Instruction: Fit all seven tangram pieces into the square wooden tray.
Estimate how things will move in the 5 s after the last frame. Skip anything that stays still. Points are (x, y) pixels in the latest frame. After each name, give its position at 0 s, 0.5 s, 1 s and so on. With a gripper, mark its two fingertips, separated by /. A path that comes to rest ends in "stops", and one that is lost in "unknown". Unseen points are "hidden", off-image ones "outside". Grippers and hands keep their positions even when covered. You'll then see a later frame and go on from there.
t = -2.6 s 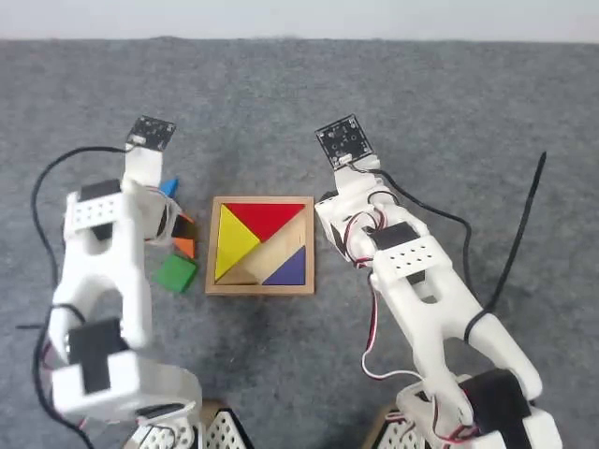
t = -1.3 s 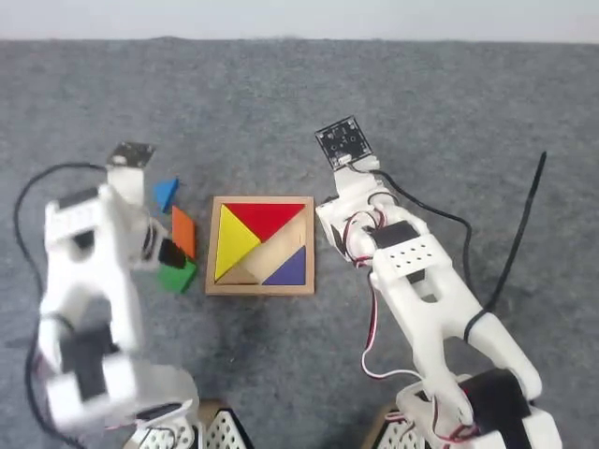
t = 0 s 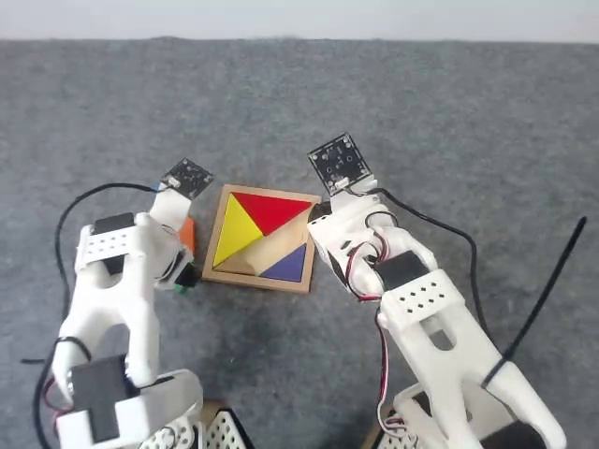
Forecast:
green square piece: (178, 275) (180, 277) (181, 279) (185, 283) (190, 288) (191, 288) (194, 290) hidden (197, 293) stops
left gripper: (197, 280)/(164, 259) (196, 284)/(165, 263) (194, 288)/(167, 266) (195, 292)/(172, 271) (197, 296)/(177, 276) (198, 291)/(178, 273) (207, 294)/(185, 277) (214, 307)/(187, 283) stops

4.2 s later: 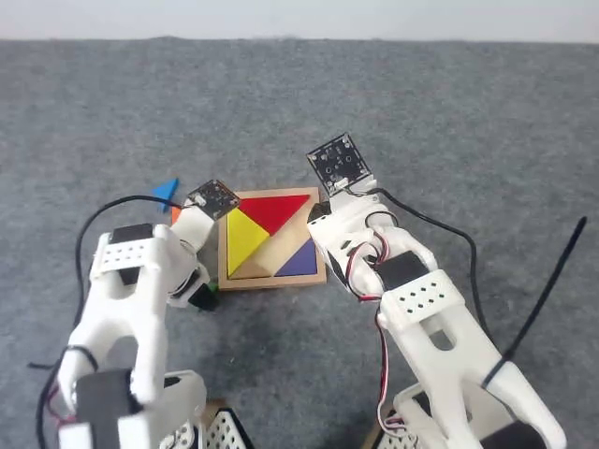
green square piece: (197, 293) (197, 293) (197, 293) (197, 293) (197, 292) (197, 292) hidden (198, 293) (198, 292) (190, 288) (185, 280)
left gripper: (213, 306)/(184, 280) (213, 305)/(185, 280) (212, 302)/(186, 280) (211, 298)/(186, 279) (212, 296)/(188, 278) (211, 300)/(187, 280) (220, 313)/(186, 284) (212, 309)/(183, 279) (209, 305)/(183, 278) (204, 300)/(177, 274) (198, 290)/(170, 269)
right gripper: (314, 210)/(323, 205) (314, 210)/(323, 205) (314, 210)/(323, 205) (314, 210)/(323, 205) (314, 210)/(323, 205) (314, 210)/(323, 205) (314, 210)/(323, 205) (314, 210)/(323, 205) (319, 207)/(327, 202) (323, 203)/(332, 198) (324, 202)/(332, 197)

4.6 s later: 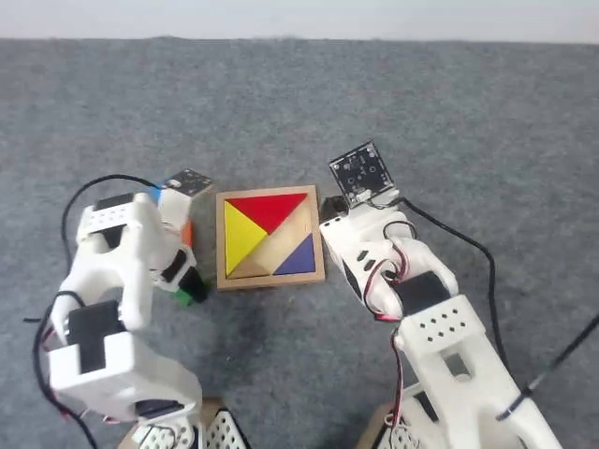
green square piece: (188, 287) (184, 278) (179, 269) (176, 262) (174, 263) (172, 265) (169, 265) (161, 264) stops
left gripper: (203, 298)/(175, 273) (196, 287)/(169, 267) (189, 276)/(164, 262) (184, 268)/(159, 257) (188, 273)/(157, 256) (191, 278)/(156, 255) (190, 279)/(153, 254) (170, 268)/(145, 250) (161, 264)/(141, 248) (174, 275)/(143, 250) (176, 277)/(144, 251)

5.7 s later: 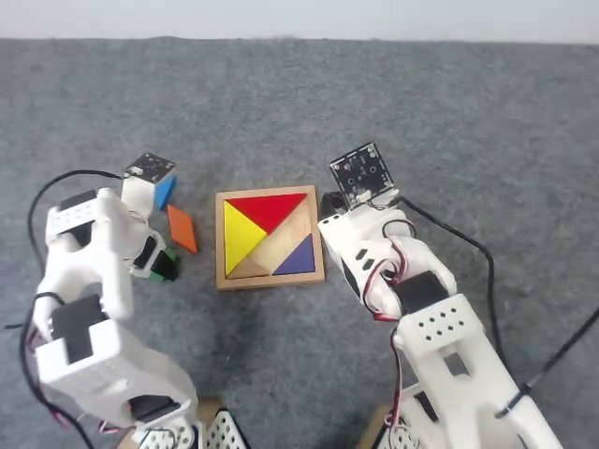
left gripper: (174, 276)/(145, 251) (172, 276)/(147, 254) (178, 276)/(153, 255) (177, 275)/(153, 255) (181, 275)/(157, 256) (185, 277)/(156, 258) (180, 277)/(152, 257) stops

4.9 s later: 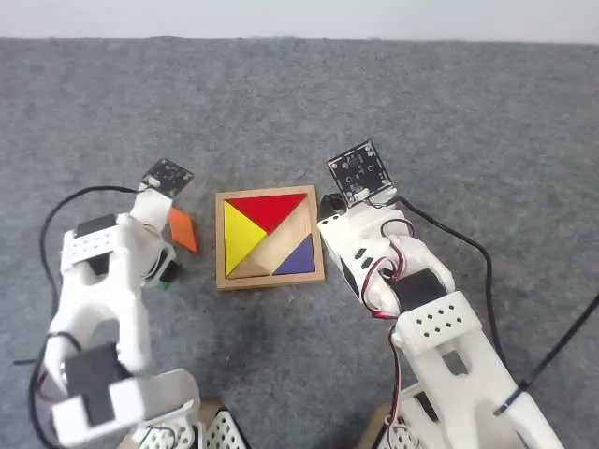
green square piece: (163, 271) (163, 271) (160, 271) (158, 269) (163, 273) (165, 274) (166, 275) (168, 276) (172, 281) (179, 283) (207, 269)
left gripper: (176, 276)/(149, 256) (180, 279)/(152, 257) (172, 274)/(149, 255) (161, 265)/(145, 252) (171, 272)/(151, 257) (174, 278)/(152, 259) (177, 284)/(153, 261) (179, 290)/(154, 264) (181, 297)/(158, 268) (188, 299)/(166, 270) (222, 280)/(193, 260)
right gripper: (322, 199)/(330, 195) (326, 198)/(334, 194) (328, 197)/(336, 193) (328, 197)/(336, 193) (328, 197)/(336, 193) (328, 197)/(336, 193) (328, 197)/(336, 193) (328, 197)/(336, 193) (328, 197)/(336, 193) (330, 196)/(338, 192) (340, 190)/(349, 186)

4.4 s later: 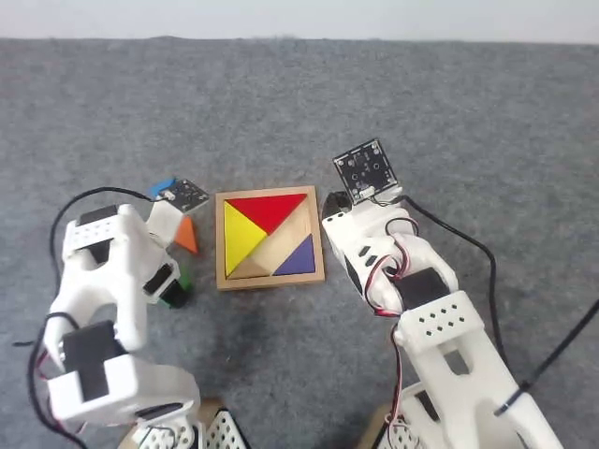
green square piece: (173, 286) (201, 272) (229, 257) (251, 250) (263, 254) (269, 255) stops
left gripper: (182, 303)/(160, 272) (215, 284)/(187, 262) (249, 265)/(215, 251) (273, 256)/(237, 245) (282, 262)/(250, 244) (287, 282)/(253, 246) (262, 237)/(221, 221) (203, 204)/(169, 202) (175, 191)/(152, 196) (162, 189)/(144, 194) (167, 187)/(146, 188)
right gripper: (328, 197)/(336, 193) (338, 192)/(346, 187) (348, 186)/(357, 182) (355, 182)/(363, 178) (355, 181)/(364, 177) (356, 181)/(364, 177) (346, 187)/(355, 182) (301, 221)/(309, 215) (276, 235)/(282, 229) (272, 237)/(279, 230) (276, 234)/(283, 227)

